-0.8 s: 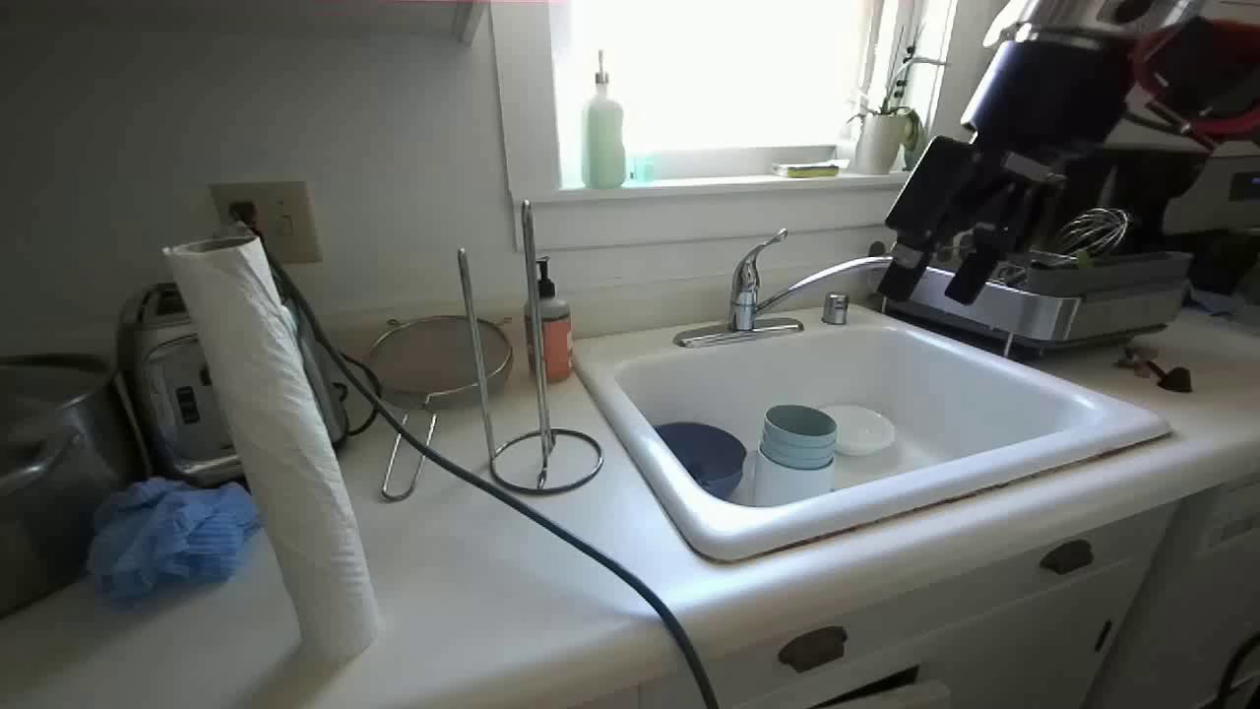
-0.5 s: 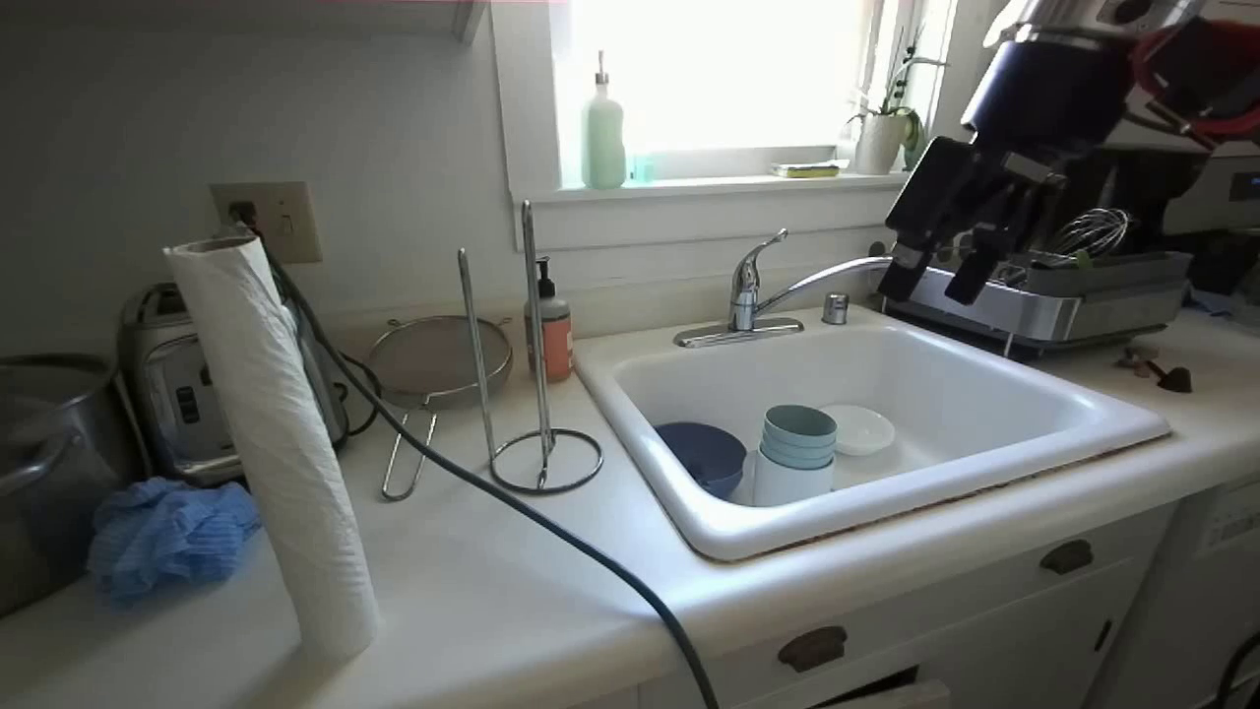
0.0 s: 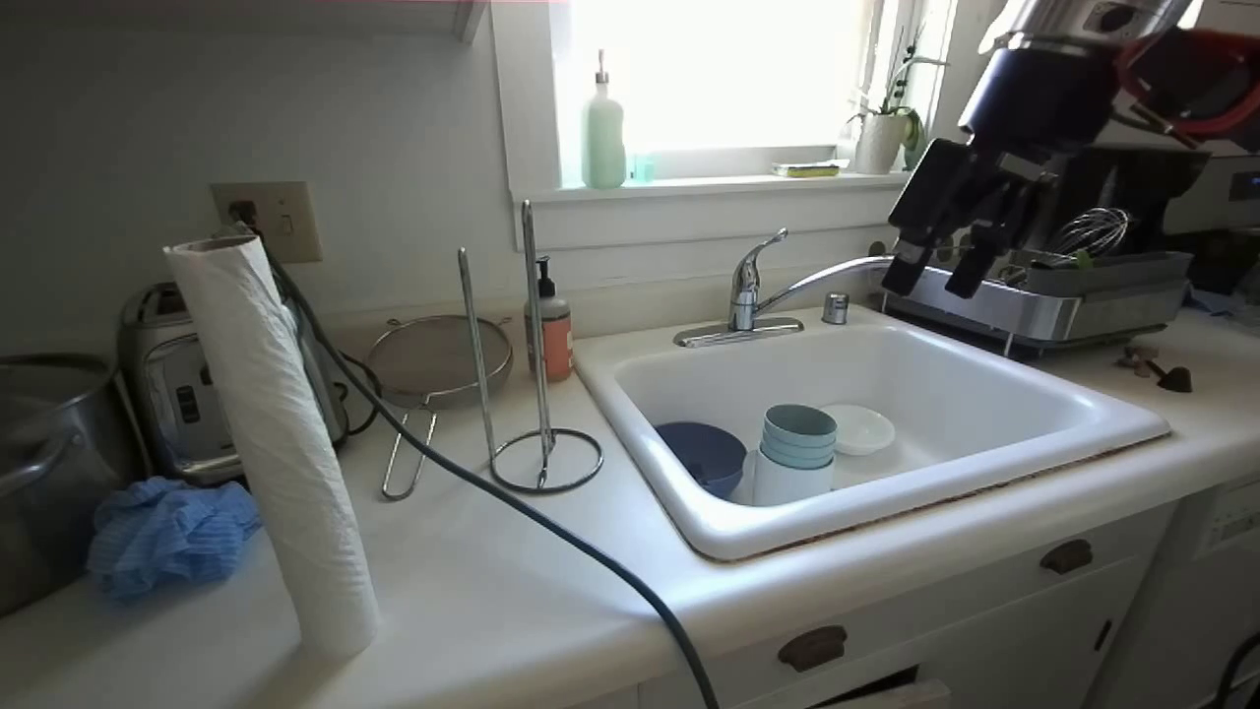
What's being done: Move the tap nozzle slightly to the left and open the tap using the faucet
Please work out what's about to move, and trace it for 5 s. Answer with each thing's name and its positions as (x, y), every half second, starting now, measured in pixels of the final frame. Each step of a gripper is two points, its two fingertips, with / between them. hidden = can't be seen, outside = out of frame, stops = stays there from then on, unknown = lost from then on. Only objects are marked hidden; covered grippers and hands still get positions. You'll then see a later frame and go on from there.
gripper: (955, 296)/(896, 294) (953, 246)/(912, 252) (939, 234)/(913, 245) (935, 239)/(910, 250) (930, 240)/(911, 252) (913, 241)/(908, 256) (896, 252)/(893, 267) (889, 263)/(887, 278) (883, 274)/(876, 283) (869, 286)/(850, 287) (854, 291)/(819, 288)

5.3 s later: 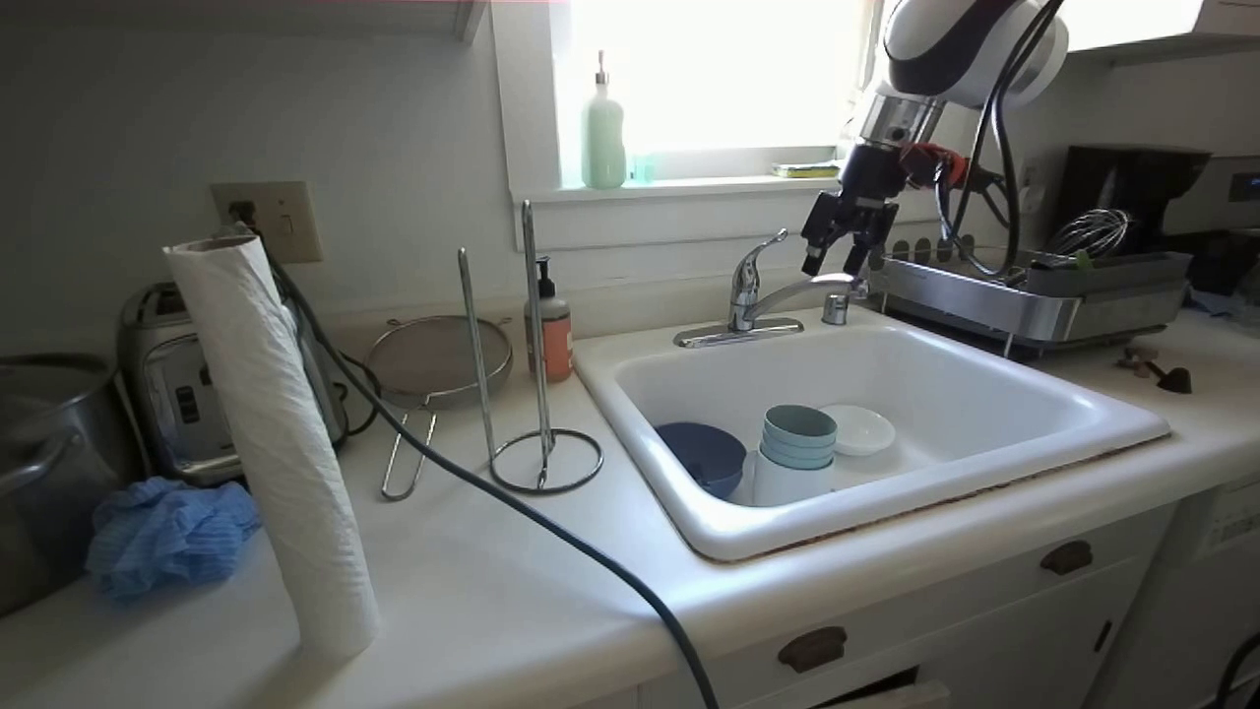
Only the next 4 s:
gripper: (849, 274)/(811, 276) (831, 247)/(800, 251) (806, 255)/(794, 257) (783, 254)/(783, 254) (767, 242)/(767, 242) (776, 262)/(776, 262) (830, 270)/(824, 270) (927, 207)/(896, 216) (964, 158)/(918, 170)

